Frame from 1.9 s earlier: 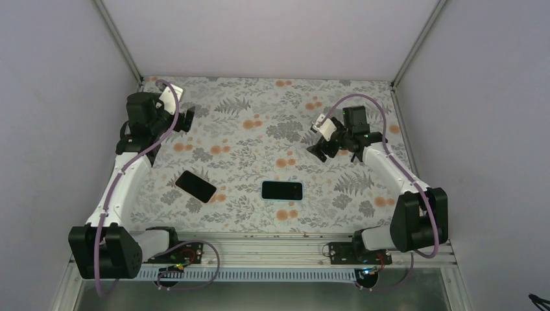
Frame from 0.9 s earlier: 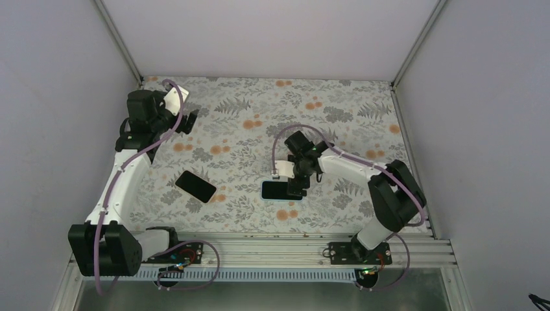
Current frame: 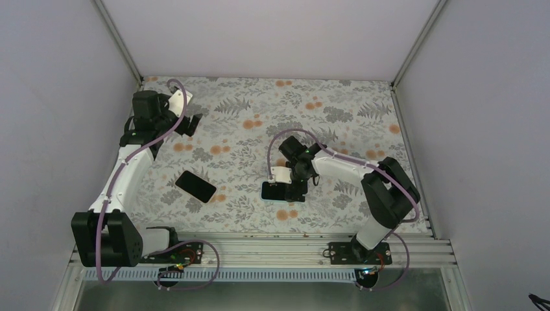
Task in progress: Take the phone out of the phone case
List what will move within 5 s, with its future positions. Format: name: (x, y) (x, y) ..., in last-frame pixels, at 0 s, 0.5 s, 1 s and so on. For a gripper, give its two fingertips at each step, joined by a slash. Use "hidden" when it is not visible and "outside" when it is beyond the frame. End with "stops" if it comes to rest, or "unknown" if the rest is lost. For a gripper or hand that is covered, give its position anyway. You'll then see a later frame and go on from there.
black phone: (282, 191) (282, 191) (283, 188) (286, 179) (290, 174) (292, 175) (292, 176) (291, 176) (291, 174) (287, 158) (283, 155)
light blue phone case: (282, 191) (282, 191) (283, 188) (286, 179) (290, 174) (292, 175) (292, 176) (291, 176) (291, 174) (287, 158) (283, 155)
robot's left gripper: (177, 99)/(202, 115) (179, 101)/(203, 117) (194, 106)/(215, 124) (235, 129)/(245, 143) (252, 143)/(257, 152) (252, 141)/(258, 150) (251, 137)/(258, 147) (250, 137)/(258, 146) (253, 140)/(259, 149) (262, 149)/(266, 155) (268, 144)/(271, 149)
robot's right gripper: (289, 201)/(289, 177) (289, 204)/(291, 180) (290, 201)/(292, 180) (286, 183)/(291, 160) (284, 170)/(289, 150) (291, 182)/(299, 159) (289, 187)/(296, 166) (286, 186)/(296, 165) (288, 182)/(295, 167) (284, 163)/(292, 146) (279, 160)/(287, 142)

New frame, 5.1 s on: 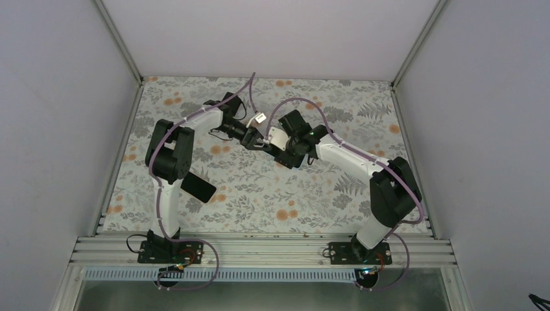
black phone: (283, 155) (277, 154) (276, 153) (275, 152) (276, 175) (285, 183) (288, 186) (288, 187) (287, 185) (286, 177) (285, 168)
light blue phone case: (283, 155) (277, 154) (276, 153) (275, 152) (276, 175) (285, 183) (288, 186) (288, 187) (287, 185) (286, 177) (285, 168)
robot's left gripper: (268, 144)/(271, 149) (274, 147)/(276, 150) (273, 149)/(274, 150) (272, 147)/(272, 148) (275, 150)/(275, 153) (271, 148)/(271, 155) (254, 128)/(260, 148) (247, 130)/(254, 149) (247, 133)/(254, 151) (249, 135)/(255, 152) (254, 145)/(259, 154)
robot's right gripper: (279, 160)/(287, 142) (274, 160)/(282, 141) (274, 159)/(282, 141) (290, 158)/(300, 133) (298, 171)/(300, 160) (299, 179)/(302, 163) (301, 193)/(297, 167) (299, 196)/(291, 173) (297, 192)/(292, 174) (293, 186)/(291, 167) (289, 178)/(291, 158)

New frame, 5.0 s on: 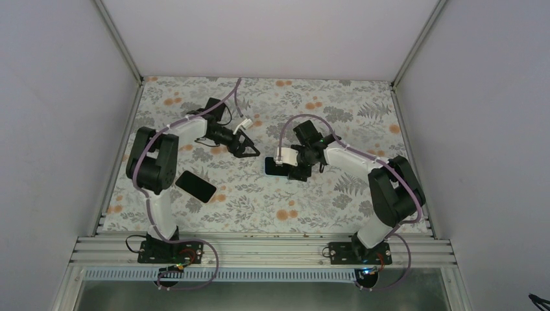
black phone: (285, 168) (283, 158) (282, 153) (281, 149) (282, 147) (283, 144) (277, 137) (276, 147) stops
light blue phone case: (285, 168) (283, 158) (282, 153) (281, 149) (282, 147) (283, 144) (277, 137) (276, 147) stops
robot's left gripper: (254, 145)/(259, 154) (258, 143)/(263, 148) (263, 145)/(268, 148) (268, 145)/(271, 146) (269, 145)/(270, 146) (269, 144)/(270, 144) (266, 138)/(266, 140) (264, 144)/(264, 147) stops
robot's right gripper: (289, 178)/(291, 158) (286, 168)/(290, 149) (283, 164)/(288, 145) (282, 161)/(288, 141) (282, 158)/(288, 139) (283, 157)/(289, 137) (300, 155)/(308, 129) (304, 155)/(305, 144) (303, 158)/(304, 147) (301, 156)/(302, 146) (300, 153)/(301, 143)

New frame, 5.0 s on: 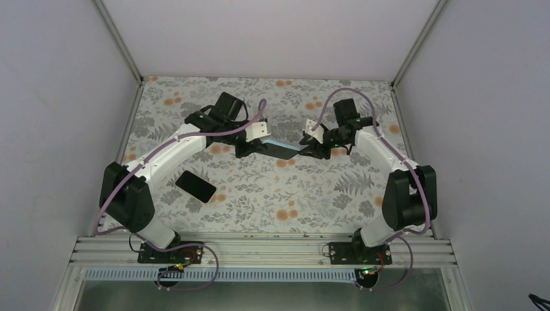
black phone: (279, 149) (281, 151) (284, 152) (286, 171) (283, 159) (288, 159) stops
light blue phone case: (279, 149) (281, 151) (284, 152) (286, 171) (283, 159) (288, 159) stops
robot's left gripper: (266, 147)/(266, 150) (269, 150)/(269, 153) (273, 153)/(273, 156) (278, 175)/(278, 178) (270, 152)/(270, 155) (274, 155)/(274, 157) stops
robot's right gripper: (300, 153)/(301, 143) (303, 153)/(304, 144) (304, 154)/(305, 144) (305, 139)/(307, 126) (313, 167)/(313, 151) (308, 168)/(309, 153) (313, 164)/(314, 148) (313, 167)/(313, 152) stops

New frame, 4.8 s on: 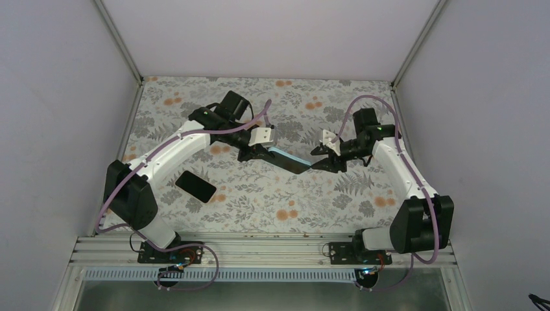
black phone: (289, 161) (288, 160) (287, 159) (287, 159) (295, 144) (299, 123) (298, 99) (297, 97) (295, 96) stops
light blue phone case: (289, 161) (288, 160) (287, 159) (287, 158) (295, 143) (301, 122) (300, 99) (298, 97) (297, 96) stops
robot's left gripper: (274, 156)/(274, 159) (273, 155)/(272, 158) (275, 154)/(274, 157) (276, 154)/(275, 156) (282, 131)/(281, 155) (279, 115)/(288, 144) (281, 102)/(299, 125) (288, 102)/(307, 121) (287, 97)/(307, 115) stops
robot's right gripper: (312, 166)/(313, 154) (308, 163)/(310, 150) (303, 159)/(305, 147) (292, 159)/(292, 148) (286, 157)/(286, 156) (306, 119)/(307, 119) (303, 104)/(305, 104) (301, 102)/(302, 102) stops

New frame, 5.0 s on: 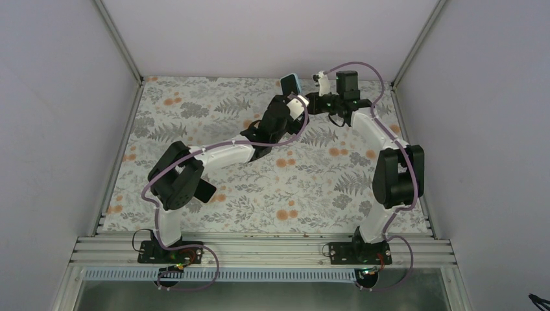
black phone: (294, 94) (293, 93) (293, 88) (296, 84) (296, 82) (292, 81) (291, 85) (293, 90) (263, 82) (236, 96) (245, 136)
light blue phone case: (296, 94) (295, 93) (294, 88) (297, 85) (298, 83) (294, 82) (293, 86) (295, 91) (304, 106) (313, 126) (315, 146)
robot's left gripper: (286, 96)/(306, 112) (285, 99)/(303, 112) (284, 98)/(298, 108) (288, 99)/(298, 105) (285, 96)/(297, 103) (284, 95)/(291, 101) (280, 97)/(282, 99) (281, 101)/(282, 102) (232, 79)/(234, 80) (231, 103)/(232, 104) (241, 137)/(243, 149)
robot's right gripper: (298, 101)/(299, 101) (298, 100)/(299, 100) (297, 97)/(298, 96) (300, 93)/(301, 93) (298, 94)/(299, 94) (294, 94)/(295, 94) (291, 99)/(292, 98) (292, 103)/(293, 103) (322, 113)/(323, 112) (321, 132)/(322, 132) (321, 146)/(330, 145)

